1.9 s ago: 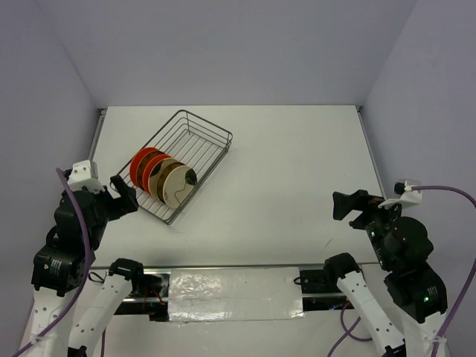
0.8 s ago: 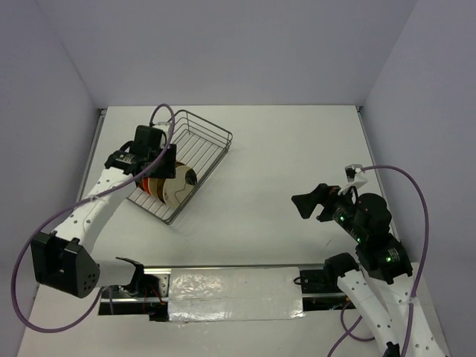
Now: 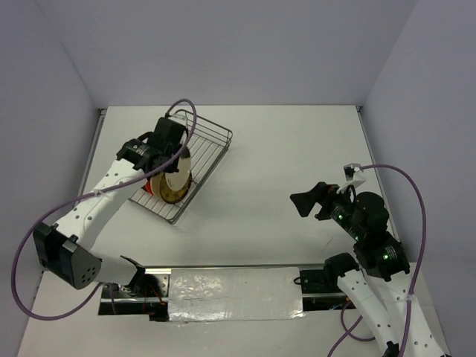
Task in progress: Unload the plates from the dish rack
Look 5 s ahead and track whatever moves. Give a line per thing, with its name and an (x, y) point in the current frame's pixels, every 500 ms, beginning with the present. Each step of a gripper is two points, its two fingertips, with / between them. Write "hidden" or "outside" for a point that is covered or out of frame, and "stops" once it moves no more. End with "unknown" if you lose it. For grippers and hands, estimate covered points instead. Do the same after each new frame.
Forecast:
cream plate with dark patch: (178, 168) (206, 154) (226, 158) (289, 133) (283, 147) (282, 149) (282, 150) hidden (282, 150) stops
yellow patterned plate: (176, 183) (176, 183) (176, 183) (176, 183) (176, 183) (176, 183) (178, 179) (182, 148) (212, 164) (315, 154) (328, 161)
robot's left gripper: (166, 163)/(168, 164) (183, 153)/(185, 153) (199, 157)/(217, 161) (154, 155)/(182, 153) (150, 164)/(177, 165) (159, 170)/(173, 173) (164, 177)/(164, 177) (159, 148)/(159, 148) (189, 164)/(201, 167) (145, 160)/(173, 160) (144, 167)/(171, 170)
robot's right gripper: (291, 194)/(312, 194) (245, 174)/(256, 169) (240, 152)/(240, 152) (300, 134)/(300, 136) (290, 138)/(303, 154) (287, 158)/(307, 171) (276, 160)/(298, 170) (235, 160)/(254, 161) (225, 154)/(225, 154) (331, 157)/(332, 158) (337, 157)/(342, 169)

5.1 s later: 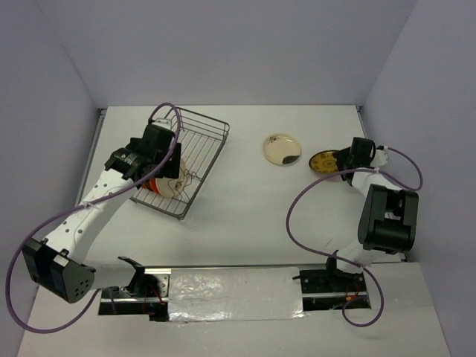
cream plate with dark patch: (171, 176) (171, 176) (171, 176) (178, 172) (200, 158) (228, 151) (282, 138) (281, 145) stops
robot's left gripper: (144, 167)/(171, 170) (148, 168)/(169, 171) (152, 172)/(163, 173) (157, 175)/(158, 175) (169, 150)/(170, 150) (197, 160)/(210, 162) (144, 156)/(173, 155) (126, 162)/(155, 160) (133, 167)/(160, 166) (149, 168)/(161, 169) (150, 166)/(150, 166)
robot's right gripper: (336, 155)/(342, 170) (324, 155)/(338, 175) (304, 154)/(323, 170) (298, 155)/(318, 170) (237, 152)/(254, 152) (233, 149)/(233, 148) (299, 135)/(300, 136) (291, 135)/(301, 147) (281, 145)/(303, 152) (278, 142)/(303, 148) (266, 155)/(291, 159)

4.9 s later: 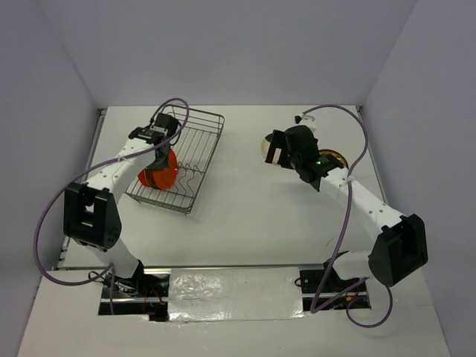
orange plate: (165, 169) (191, 163) (216, 158) (241, 162) (259, 178) (268, 186) stops
orange plate: (150, 166) (149, 166) (149, 166) (149, 166) (149, 166) (149, 166) (144, 159) (135, 130) (198, 144) (255, 150) (267, 171)
robot's left gripper: (152, 169)/(152, 169) (152, 146)/(152, 146) (195, 163)/(195, 163) (141, 150)/(168, 145) (119, 165)/(141, 161) (127, 167)/(139, 164) (133, 168)/(134, 168) (114, 139)/(114, 139) (183, 156)/(183, 156) (152, 148)/(176, 144) (136, 167)/(162, 164)
robot's right gripper: (269, 154)/(294, 159) (235, 158)/(253, 158) (223, 147)/(228, 145) (263, 162)/(263, 162) (275, 176)/(291, 184) (283, 169)/(300, 177) (275, 175)/(293, 182) (263, 173)/(282, 178) (215, 143)/(231, 138) (266, 147)/(267, 147) (277, 172)/(279, 173)

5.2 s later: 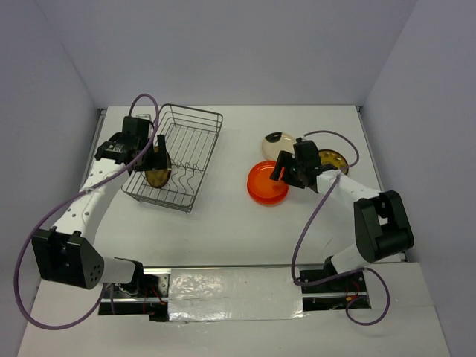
yellow patterned plate: (157, 167) (157, 167) (159, 161) (159, 160) (157, 156) (155, 136) (206, 156) (214, 162) (220, 157) (260, 157) (340, 170)
robot's left gripper: (136, 167)/(162, 164) (141, 170)/(160, 169) (144, 164)/(146, 164) (140, 163)/(151, 163) (143, 160)/(144, 160) (136, 138)/(137, 138) (188, 161)/(189, 161) (196, 168)/(197, 168) (196, 166)/(197, 166) (166, 158)/(187, 156) (145, 182)/(170, 182)
robot's right gripper: (271, 177)/(287, 182) (274, 185)/(299, 184) (270, 186)/(296, 184) (266, 188)/(292, 185) (261, 192)/(287, 188) (234, 180)/(256, 176) (225, 168)/(237, 162) (242, 154)/(261, 151) (237, 156)/(251, 151) (302, 154)/(302, 154) (348, 178)/(349, 179)

